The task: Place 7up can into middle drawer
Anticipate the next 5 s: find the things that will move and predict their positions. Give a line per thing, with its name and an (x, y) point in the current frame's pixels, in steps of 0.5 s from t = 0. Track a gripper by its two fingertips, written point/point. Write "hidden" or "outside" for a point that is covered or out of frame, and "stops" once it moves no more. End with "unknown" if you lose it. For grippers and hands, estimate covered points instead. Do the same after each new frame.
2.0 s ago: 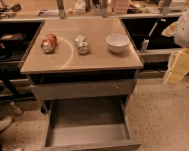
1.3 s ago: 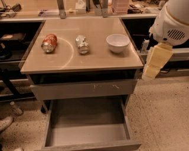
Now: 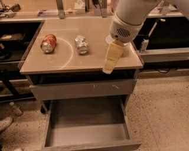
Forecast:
robot gripper with yellow fingers: (107, 72)/(116, 33) (102, 69)/(112, 32) (89, 58)/(101, 28) (85, 56)/(99, 27) (77, 49)/(95, 26) (74, 46)/(96, 26) (73, 45)/(97, 28) (70, 47)/(94, 32) (64, 50)/(88, 39) (64, 49)/(89, 37) (66, 47)/(91, 33)

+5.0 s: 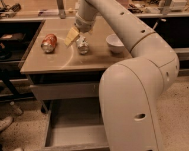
silver 7up can: (82, 45) (82, 45) (82, 45) (82, 45) (82, 45) (82, 44) (82, 43) (84, 40) (92, 34) (97, 36) (97, 40)
robot gripper with yellow fingers: (66, 47)/(91, 33) (65, 46)/(90, 33) (67, 46)/(92, 34) (69, 48)/(93, 37) (71, 50)/(93, 40) (74, 50)/(91, 41) (76, 50)/(89, 41) (80, 47)/(93, 38) (87, 42)/(102, 32) (89, 45)/(108, 37) (90, 49)/(108, 41)

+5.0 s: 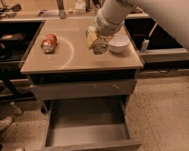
silver 7up can: (97, 40) (99, 54) (102, 81) (102, 89) (101, 97) (96, 109) (91, 120) (87, 123) (83, 125) (81, 128) (82, 127)
robot gripper with yellow fingers: (90, 49)/(108, 41) (91, 63)/(110, 56) (93, 89)/(112, 83) (92, 97)/(110, 92) (92, 105)/(108, 101) (87, 115)/(103, 112) (83, 125)/(98, 123) (80, 126)/(94, 126) (76, 128)/(90, 129) (74, 129)/(87, 131) (76, 128)/(88, 132)

